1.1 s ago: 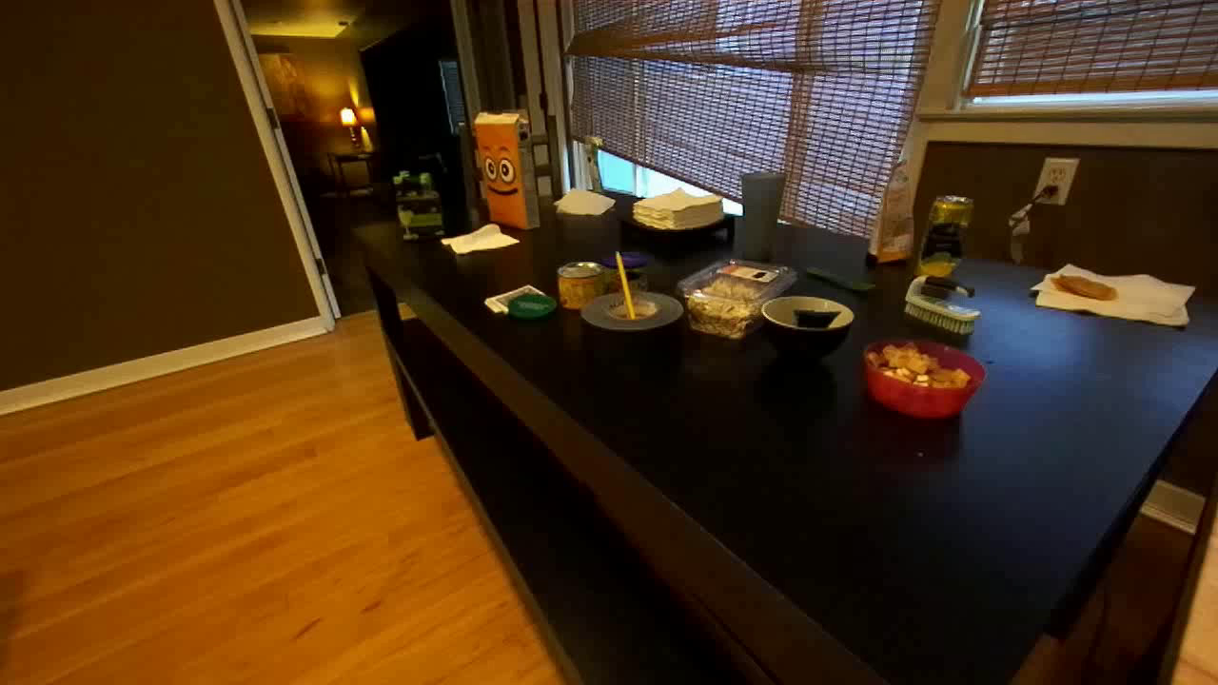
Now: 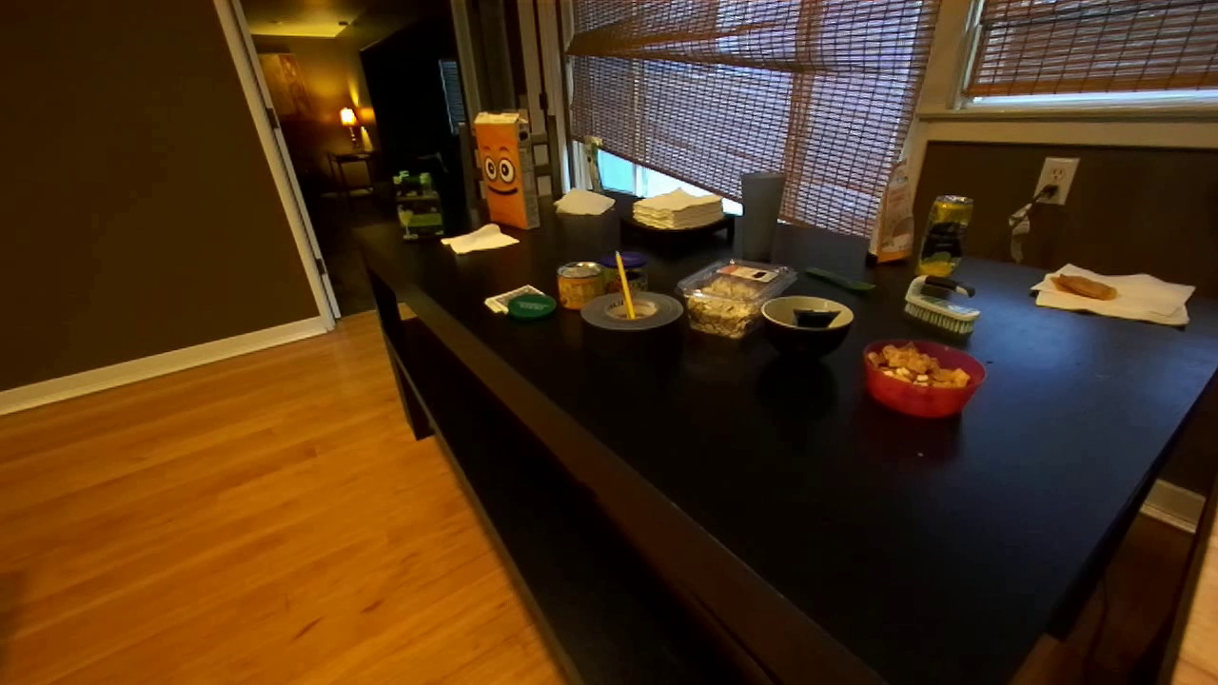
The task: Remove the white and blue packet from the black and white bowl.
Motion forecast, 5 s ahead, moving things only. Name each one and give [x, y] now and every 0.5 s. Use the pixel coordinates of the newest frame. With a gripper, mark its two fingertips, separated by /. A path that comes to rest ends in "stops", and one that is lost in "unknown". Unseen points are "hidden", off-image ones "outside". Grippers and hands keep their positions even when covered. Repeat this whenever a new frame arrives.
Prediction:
gripper: outside [898, 13]/[797, 20] [916, 69]/[811, 82] [884, 165]/[786, 176] [874, 251]/[786, 257] [873, 270]/[786, 275] [869, 296]/[786, 299] [849, 316]/[771, 315] [842, 325]/[772, 322] [821, 330]/[782, 328] [814, 327]/[787, 325]

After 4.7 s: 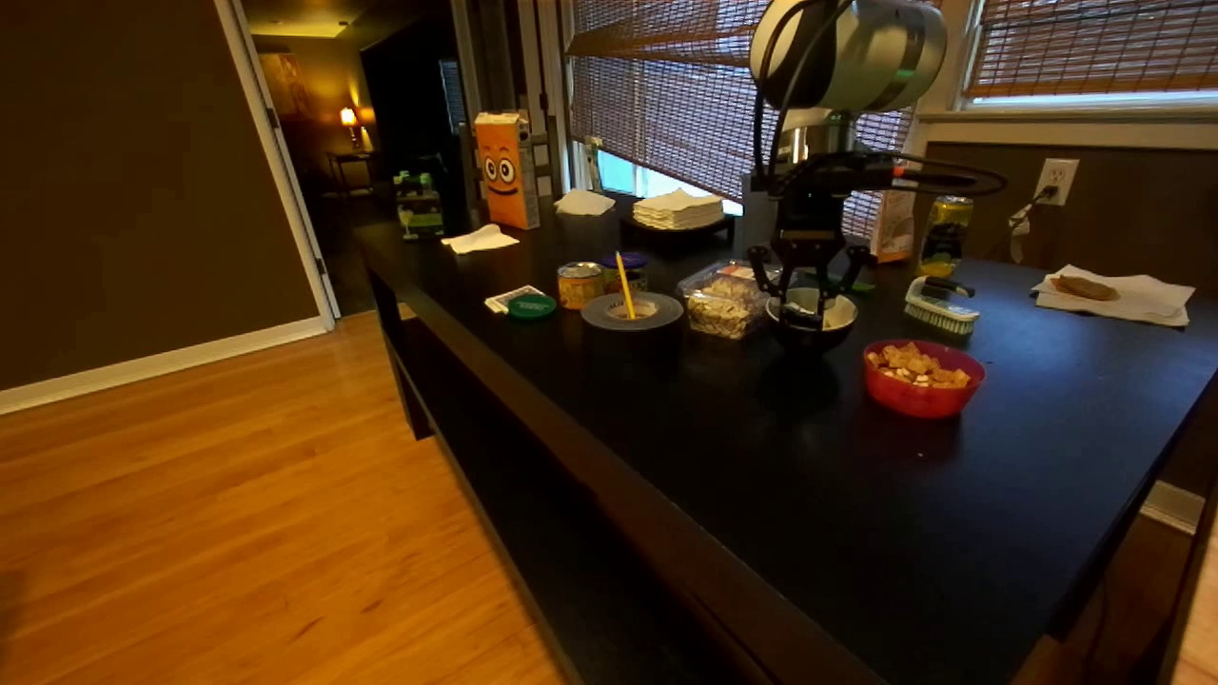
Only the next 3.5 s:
white and blue packet: [803, 316] [803, 307] [804, 288] [786, 302] [761, 337] [744, 365] [738, 375] [738, 375]
gripper: [817, 329]/[784, 327] [813, 321]/[788, 320] [810, 293]/[793, 292] [804, 261]/[783, 259] [777, 246]/[757, 245] [773, 249]/[748, 248] [818, 248]/[752, 250] [834, 221]/[750, 223]

